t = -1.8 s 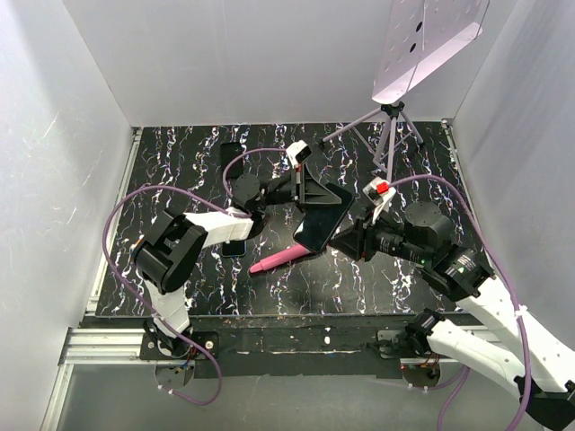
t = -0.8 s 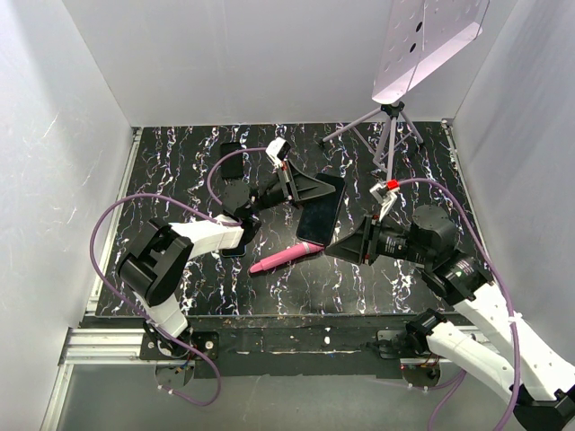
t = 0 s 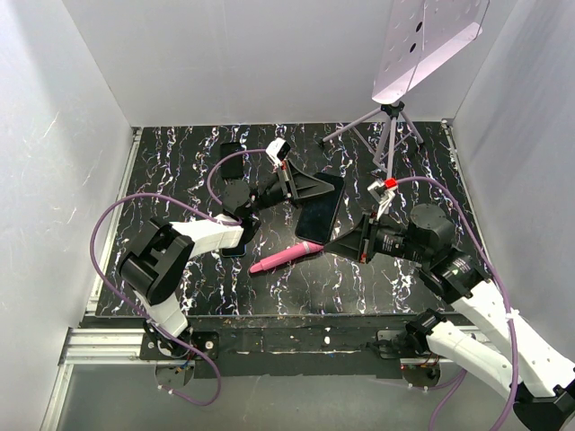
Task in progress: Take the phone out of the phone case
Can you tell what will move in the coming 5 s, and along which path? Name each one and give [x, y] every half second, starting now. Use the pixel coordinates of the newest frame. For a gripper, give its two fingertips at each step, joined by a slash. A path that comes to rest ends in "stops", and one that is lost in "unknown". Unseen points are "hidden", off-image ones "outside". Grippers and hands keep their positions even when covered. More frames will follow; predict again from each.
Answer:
black smartphone: [320, 208] [325, 208] [331, 199] [331, 193] [331, 190] [331, 190] [320, 198] [318, 193] [331, 173] [335, 163] [333, 160]
black phone case: [320, 208] [325, 208] [331, 199] [331, 193] [331, 190] [331, 190] [320, 198] [318, 193] [331, 173] [335, 163] [333, 160]
robot's left gripper: [336, 188]/[335, 186] [343, 188]/[342, 186] [346, 178]/[345, 176] [342, 165]/[340, 163] [343, 166]/[341, 163] [341, 166]/[340, 163] [326, 176]/[326, 175] [319, 167]/[319, 165] [323, 147]/[321, 145] [325, 138]/[324, 136] [328, 139]/[326, 137]
robot's right gripper: [325, 245]/[325, 244] [328, 240]/[328, 240] [326, 227]/[328, 227] [324, 213]/[324, 213] [328, 209]/[329, 209] [331, 209]/[335, 208] [337, 236]/[343, 234] [335, 238]/[343, 235] [328, 211]/[334, 209] [332, 196]/[334, 196] [330, 197]/[330, 197]

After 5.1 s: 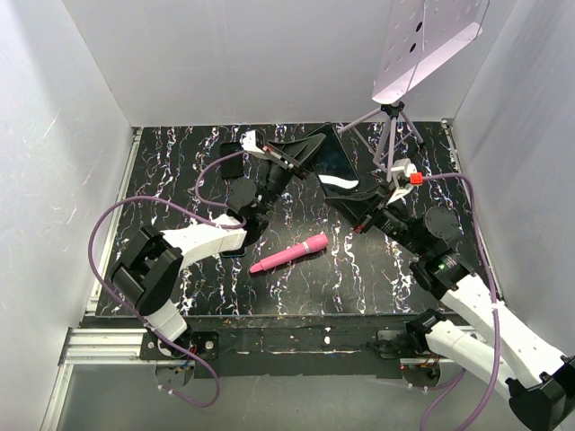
black smartphone: [332, 160] [332, 161] [323, 175] [319, 180] [319, 184] [320, 186] [326, 192] [329, 193] [335, 184] stops
black phone case: [332, 160] [332, 161] [323, 175] [319, 180] [319, 184] [320, 186] [326, 192] [329, 193] [335, 184] [338, 181] [339, 180]
robot's left gripper: [327, 137]/[325, 135] [324, 134]/[321, 131] [323, 146]/[322, 144] [326, 156]/[326, 154] [327, 158]/[326, 156] [328, 159]/[327, 158] [336, 168]/[336, 166] [322, 176]/[320, 167] [302, 187]/[301, 186] [312, 209]/[313, 208] [321, 209]/[322, 208]
robot's right gripper: [328, 195]/[328, 195] [331, 191]/[331, 191] [348, 237]/[360, 233] [340, 220]/[346, 219] [336, 212]/[338, 212] [332, 211]/[333, 211] [326, 210]/[327, 210] [328, 211]/[328, 212] [334, 200]/[334, 201] [336, 197]/[336, 198] [337, 197]/[337, 197]

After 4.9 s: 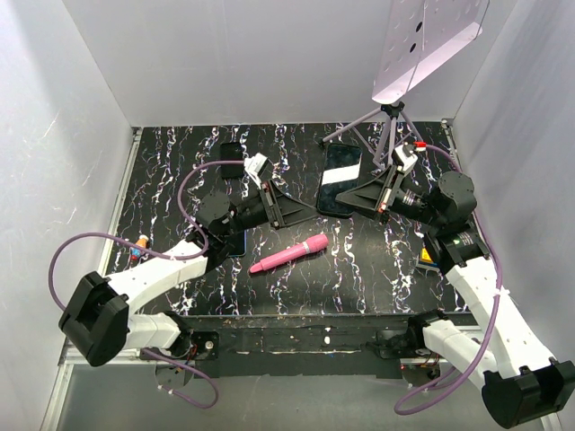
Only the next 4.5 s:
black smartphone: [339, 181] [341, 186] [347, 220] [337, 225] [291, 215] [264, 225] [262, 230] stops
black phone case: [339, 181] [340, 177] [282, 155] [267, 157] stops
robot's left gripper: [320, 211]/[320, 210] [327, 195]/[328, 194] [269, 164]/[271, 162] [255, 168]/[261, 163] [225, 151]/[245, 140] [222, 182]/[243, 176] [226, 184]/[248, 179] [240, 185]/[264, 182] [234, 189]/[262, 184] [190, 183]/[219, 177]
robot's right gripper: [337, 197]/[337, 197] [338, 199]/[338, 199] [345, 242]/[345, 242] [339, 242]/[340, 242] [289, 225]/[289, 225] [265, 236]/[266, 236] [257, 238]/[266, 240] [301, 220]/[323, 220] [379, 234]/[403, 236] [396, 239]/[420, 243]

